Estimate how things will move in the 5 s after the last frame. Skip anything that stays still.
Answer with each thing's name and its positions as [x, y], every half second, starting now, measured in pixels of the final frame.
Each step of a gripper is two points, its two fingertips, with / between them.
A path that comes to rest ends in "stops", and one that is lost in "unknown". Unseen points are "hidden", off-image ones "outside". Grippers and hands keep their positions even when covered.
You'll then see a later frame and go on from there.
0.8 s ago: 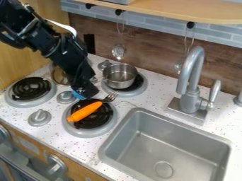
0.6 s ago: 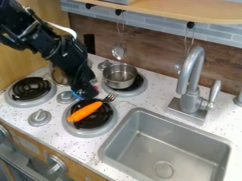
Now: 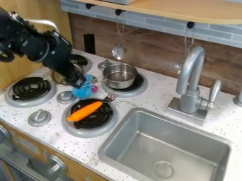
small steel saucepan: [118, 76] [118, 76] [118, 76] [118, 76] [118, 76] [118, 76] [118, 76] [118, 77] [117, 79] [117, 81] [119, 65]
black robot gripper: [74, 85]/[81, 87] [43, 82]/[68, 79] [53, 78]/[78, 78] [72, 78]/[92, 81] [96, 79]/[113, 84] [117, 78]/[131, 85] [126, 77]/[138, 87] [122, 81]/[134, 92] [123, 84]/[131, 93] [124, 87]/[129, 93] [125, 74]/[129, 78]

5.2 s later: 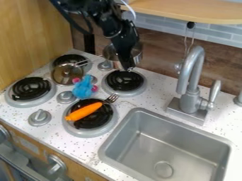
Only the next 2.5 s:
small steel saucepan: [120, 56] [107, 64] [56, 56] [19, 52] [15, 66] [12, 80]
black robot gripper: [126, 67]/[130, 71] [110, 76]/[115, 79] [63, 67]/[67, 71] [23, 62]/[28, 66] [21, 77]/[26, 80] [18, 92]/[24, 93]

